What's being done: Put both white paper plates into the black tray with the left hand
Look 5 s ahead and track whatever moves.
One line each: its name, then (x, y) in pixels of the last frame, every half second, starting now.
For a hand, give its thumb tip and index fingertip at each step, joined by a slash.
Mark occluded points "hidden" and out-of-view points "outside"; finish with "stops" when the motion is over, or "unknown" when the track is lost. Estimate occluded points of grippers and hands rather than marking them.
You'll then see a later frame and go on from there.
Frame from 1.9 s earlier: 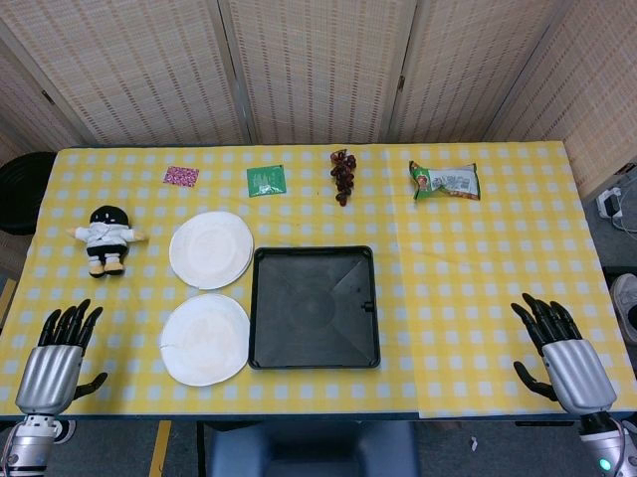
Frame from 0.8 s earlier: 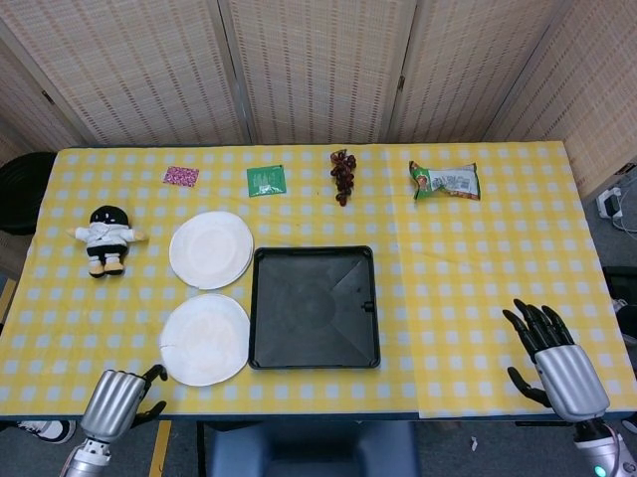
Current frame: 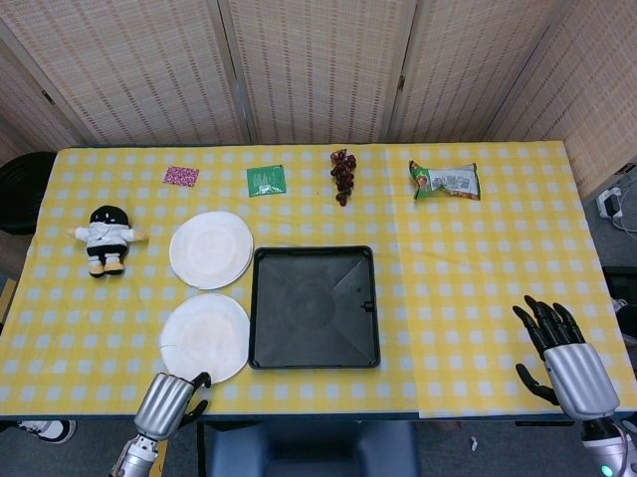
cracked white paper plate: (205, 340) (205, 340) (205, 340) (204, 336) (194, 320) (188, 294) (227, 306) (289, 321) (299, 311) (306, 304) (307, 302)
white paper plate: (211, 249) (211, 249) (211, 249) (211, 249) (209, 243) (212, 235) (217, 240) stops
left robot hand: (207, 401)/(208, 387) (204, 388)/(205, 374) (204, 386)/(206, 368) (198, 377)/(201, 363) (187, 361)/(189, 348) (181, 340)/(182, 327) (214, 352)/(218, 337) (269, 362)/(278, 347) (285, 345)/(294, 331) (299, 338)/(311, 320) (305, 338)/(325, 311)
right robot hand: (518, 365)/(514, 306) (512, 371)/(505, 312) (512, 372)/(504, 313) (511, 371)/(504, 312) (509, 371)/(502, 313) (508, 373)/(500, 315) (510, 374)/(502, 316) (512, 375)/(504, 316) (518, 371)/(513, 312) (526, 367)/(523, 308) (530, 366)/(528, 307)

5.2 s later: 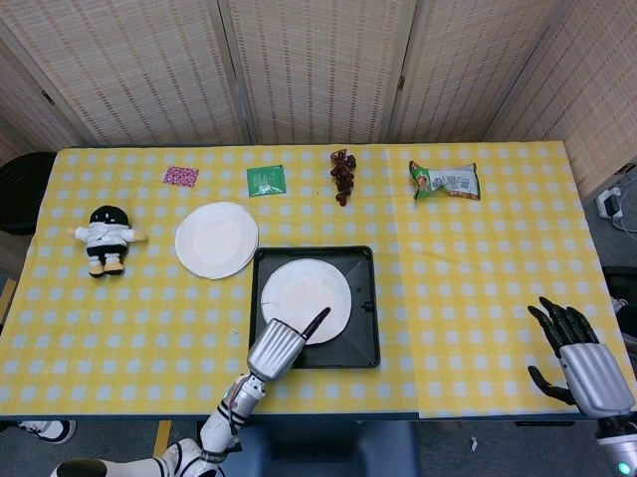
left robot hand: (305, 340)/(329, 308) (258, 330)/(277, 292) (206, 297)/(213, 275) (193, 282)/(200, 260) (193, 281)/(200, 259) (196, 276)/(203, 254) (198, 275)/(204, 255) (202, 274)/(208, 255) (202, 274)/(206, 254) (205, 268)/(207, 251) (203, 261)/(203, 251)
right robot hand: (530, 367)/(529, 307) (526, 370)/(522, 311) (519, 373)/(513, 314) (521, 368)/(516, 310) (522, 365)/(520, 307) (528, 362)/(527, 304) (533, 361)/(533, 303) (538, 360)/(539, 301) (538, 360)/(538, 302) (537, 361)/(537, 303) (530, 365)/(528, 307)

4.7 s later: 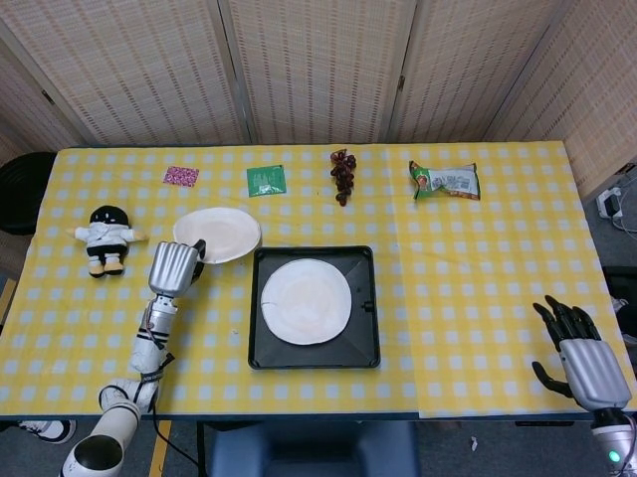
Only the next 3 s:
white paper plate: (217, 236) (221, 230) (260, 254) (298, 287) (310, 296) (311, 299) (310, 303)
left robot hand: (203, 261)/(203, 250) (202, 261)/(202, 252) (232, 289)/(234, 279) (268, 320)/(276, 305) (280, 328)/(291, 311) (282, 332)/(301, 301) (284, 340)/(309, 306)
right robot hand: (533, 363)/(533, 304) (527, 368)/(524, 309) (520, 373)/(514, 314) (523, 373)/(519, 313) (527, 374)/(526, 313) stops

